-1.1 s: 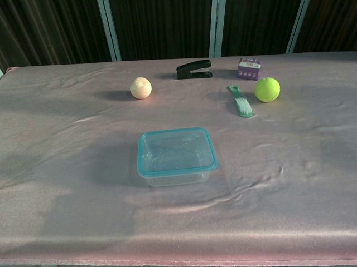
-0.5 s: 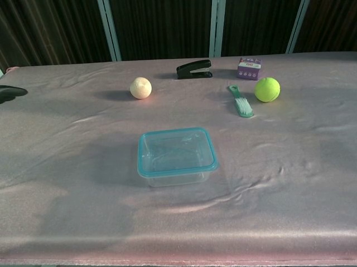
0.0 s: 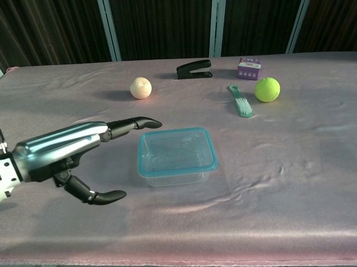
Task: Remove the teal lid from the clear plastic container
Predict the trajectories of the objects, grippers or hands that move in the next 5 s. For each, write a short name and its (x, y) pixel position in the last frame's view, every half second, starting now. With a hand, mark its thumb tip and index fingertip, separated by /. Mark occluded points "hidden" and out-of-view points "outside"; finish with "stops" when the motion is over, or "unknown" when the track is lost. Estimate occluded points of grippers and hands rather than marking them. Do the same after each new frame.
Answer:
teal plastic lid: (177, 152) (177, 152) (176, 151) (181, 152) (200, 157) (209, 158) (208, 158) (208, 158) stops
clear plastic container: (176, 158) (176, 158) (175, 157) (181, 158) (199, 163) (208, 164) (207, 164) (207, 164) stops
left robot hand: (126, 194)/(162, 125) (163, 189)/(191, 130) (166, 181)/(189, 127) (171, 183)/(191, 128) (188, 188)/(207, 130) (196, 190)/(214, 132) (196, 190)/(215, 132) (195, 191)/(214, 133) (194, 192)/(213, 133) (194, 192)/(213, 134) (192, 193)/(212, 135)
right robot hand: outside outside outside outside (327, 176)/(283, 121) (281, 182)/(258, 152) (255, 181)/(244, 163) (249, 181)/(240, 165) (244, 181)/(237, 166) (242, 181)/(235, 165) (239, 176)/(233, 159)

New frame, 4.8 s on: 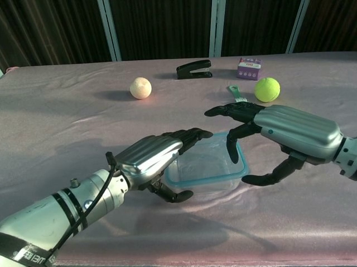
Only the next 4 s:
teal plastic lid: (206, 159) (204, 159) (208, 162) (210, 158) (217, 142) (232, 119) (265, 103) (271, 132) (267, 152)
clear plastic container: (205, 165) (204, 167) (209, 180) (211, 177) (214, 168) (209, 167) stops
left robot hand: (193, 192)/(213, 135) (191, 195)/(210, 136) (195, 208)/(219, 145) (195, 205)/(221, 141) (193, 194)/(221, 128) (180, 179)/(206, 117) (140, 166)/(166, 111) (101, 161)/(124, 108) (50, 146)/(69, 88)
right robot hand: (242, 179)/(235, 163) (236, 171)/(230, 152) (228, 159)/(230, 149) (230, 151)/(244, 144) (237, 135)/(259, 131) (251, 115)/(274, 111) (284, 105)/(305, 101) (288, 133)/(305, 130) (321, 165)/(276, 111)

